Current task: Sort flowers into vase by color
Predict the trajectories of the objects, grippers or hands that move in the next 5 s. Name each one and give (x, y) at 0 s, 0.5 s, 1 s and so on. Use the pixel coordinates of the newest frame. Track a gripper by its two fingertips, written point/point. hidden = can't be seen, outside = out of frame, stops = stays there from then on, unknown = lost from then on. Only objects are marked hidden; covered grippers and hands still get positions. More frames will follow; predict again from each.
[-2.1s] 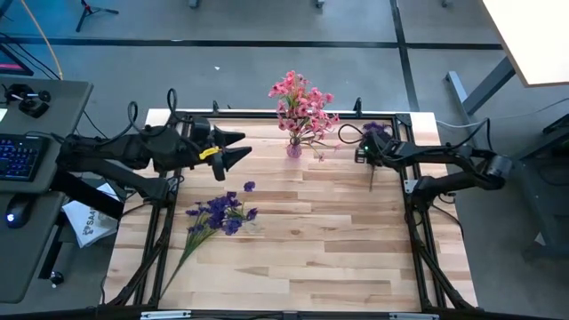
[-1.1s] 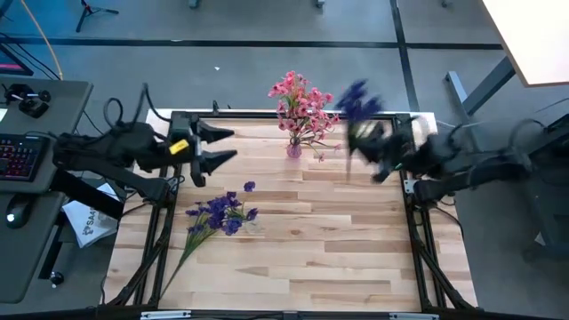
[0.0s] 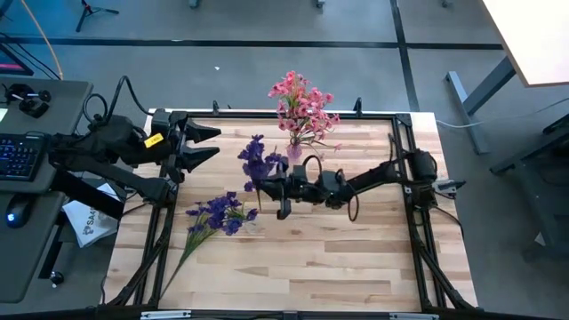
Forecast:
purple flower bunch: (260, 167) (252, 170) (248, 169) (248, 168) (247, 168) (245, 171) (239, 175) (236, 180) (238, 192) (240, 196) (241, 199)
robot's left gripper: (221, 132)/(220, 148) (221, 132)/(220, 148) (221, 131)/(220, 147) (221, 130)/(220, 147) (221, 130)/(220, 147) (220, 129)/(220, 146) (220, 128)/(220, 145) (220, 128)/(220, 145) (220, 129)/(220, 145) (212, 127)/(211, 144) (193, 215)/(187, 224)
robot's right gripper: (255, 181)/(255, 181) (246, 181)/(246, 181) (245, 182)/(245, 182) (243, 183)/(243, 183) (243, 183)/(243, 183) (243, 184)/(243, 184) (237, 185)/(237, 185) (236, 190)/(236, 187) (240, 201)/(243, 188) (273, 205)/(275, 188) (301, 181)/(308, 165)

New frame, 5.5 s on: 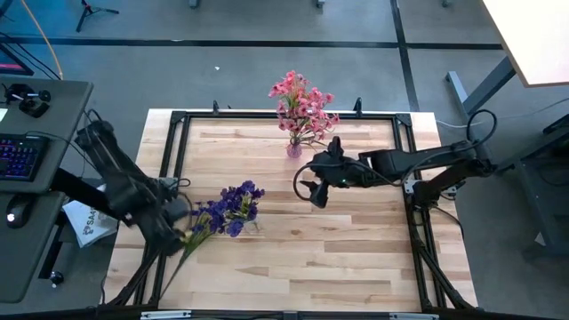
purple flower bunch with green leaves: (204, 231) (204, 231) (204, 231) (205, 237) (207, 205) (207, 161) (213, 138) (206, 151) (203, 158) (205, 166) (213, 173)
robot's left gripper: (167, 229)/(176, 242) (175, 240)/(187, 251) (185, 240)/(195, 252) (192, 247)/(197, 256) (190, 233)/(190, 234) (208, 178)/(208, 178) (224, 150)/(224, 150) (220, 167)/(220, 167) (213, 178)/(213, 178) (220, 182)/(220, 182) (228, 189)/(228, 189)
robot's right gripper: (301, 182)/(307, 166) (301, 181)/(307, 165) (301, 175)/(308, 160) (301, 175)/(308, 160) (302, 176)/(308, 160) (299, 175)/(307, 160) (299, 175)/(307, 160) (299, 174)/(307, 160) (299, 171)/(309, 158) stops

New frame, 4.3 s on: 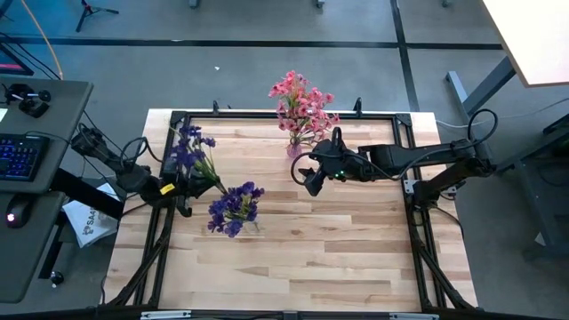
purple flower bunch with green leaves: (202, 163) (210, 170) (216, 178) (214, 185) (213, 193) (214, 194) (216, 191) stops
robot's left gripper: (219, 179)/(219, 179) (226, 184)/(226, 184) (229, 192)/(229, 194) (230, 202)/(228, 214) (219, 198)/(216, 214) (206, 182)/(202, 199) (192, 145)/(191, 164) (205, 153)/(206, 171) (219, 171)/(218, 187) (186, 137)/(184, 156) (211, 139)/(211, 153)

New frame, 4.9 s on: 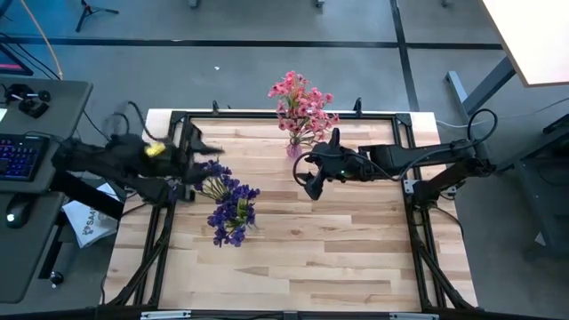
robot's left gripper: (224, 153)/(222, 168) (200, 137)/(200, 140) (174, 136)/(174, 136) (205, 159)/(205, 159) (219, 176)/(219, 176) (223, 182)/(223, 182) stops
robot's right gripper: (297, 174)/(305, 161) (297, 180)/(305, 166) (297, 180)/(305, 166) (298, 180)/(305, 166) (297, 179)/(305, 165) (301, 184)/(309, 170) (331, 195)/(335, 183) (348, 197)/(348, 196) (349, 185)/(349, 185) (355, 185)/(355, 185) (355, 184)/(355, 184)

